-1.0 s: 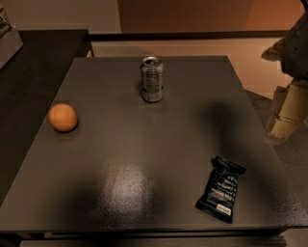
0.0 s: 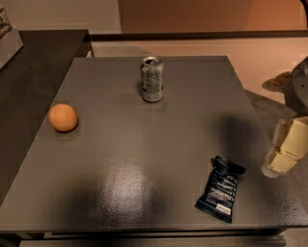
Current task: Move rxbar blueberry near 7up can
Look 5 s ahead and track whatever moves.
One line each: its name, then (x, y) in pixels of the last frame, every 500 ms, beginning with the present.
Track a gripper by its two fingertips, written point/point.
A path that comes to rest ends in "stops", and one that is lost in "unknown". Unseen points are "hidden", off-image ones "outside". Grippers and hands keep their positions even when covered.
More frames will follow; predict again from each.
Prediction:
dark blue snack bar: (221, 190) (221, 190) (221, 190) (221, 190) (221, 190) (220, 188) (217, 182) (215, 185) (214, 176) (205, 146) (197, 123)
robot gripper: (263, 86)/(267, 174) (254, 105)/(258, 192) (246, 125)/(249, 209) (236, 133)/(244, 219) (228, 140)/(242, 227) (222, 151)/(231, 214) (220, 156)/(223, 199) (218, 158)/(220, 176) (215, 148)/(217, 156) (208, 121)/(209, 127) (200, 99)/(201, 104)

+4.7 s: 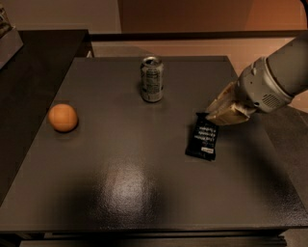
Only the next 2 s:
dark blue snack bar: (203, 137) (195, 116) (186, 103) (179, 97) (177, 96)
robot gripper: (205, 111)/(206, 118) (197, 92)/(198, 98) (188, 81)/(188, 86) (180, 76)/(180, 81) (178, 76)/(177, 81)

